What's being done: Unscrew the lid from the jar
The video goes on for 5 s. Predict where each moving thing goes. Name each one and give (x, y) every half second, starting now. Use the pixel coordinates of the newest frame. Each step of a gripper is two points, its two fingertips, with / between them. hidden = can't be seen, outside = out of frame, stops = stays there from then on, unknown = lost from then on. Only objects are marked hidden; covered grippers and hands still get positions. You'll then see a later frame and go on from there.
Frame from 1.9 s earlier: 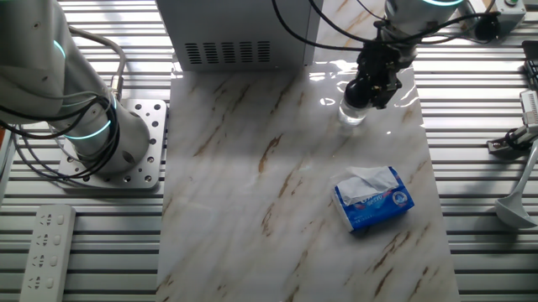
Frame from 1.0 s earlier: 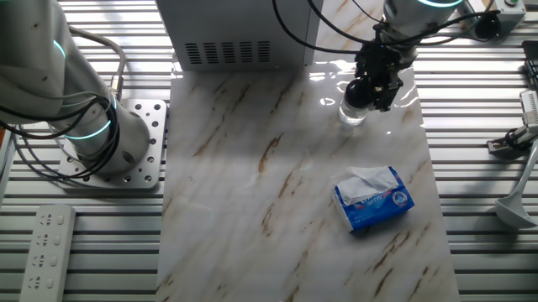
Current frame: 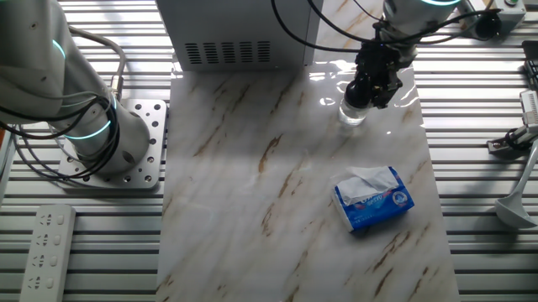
gripper: (359, 79)/(371, 105) (359, 80)/(370, 104) (357, 81)/(372, 103) (356, 82)/(373, 103) (356, 82)/(373, 103) (355, 83)/(373, 103) (353, 83)/(374, 101) (352, 85)/(375, 100) (351, 86)/(376, 99) (350, 83)/(379, 102) (351, 80)/(378, 103)

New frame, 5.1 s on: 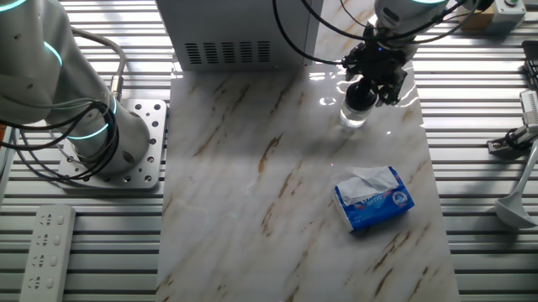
gripper: (352, 79)/(378, 103) (354, 77)/(375, 104) (358, 76)/(373, 106) (361, 77)/(369, 105) (361, 80)/(367, 104) (360, 76)/(369, 107) stops

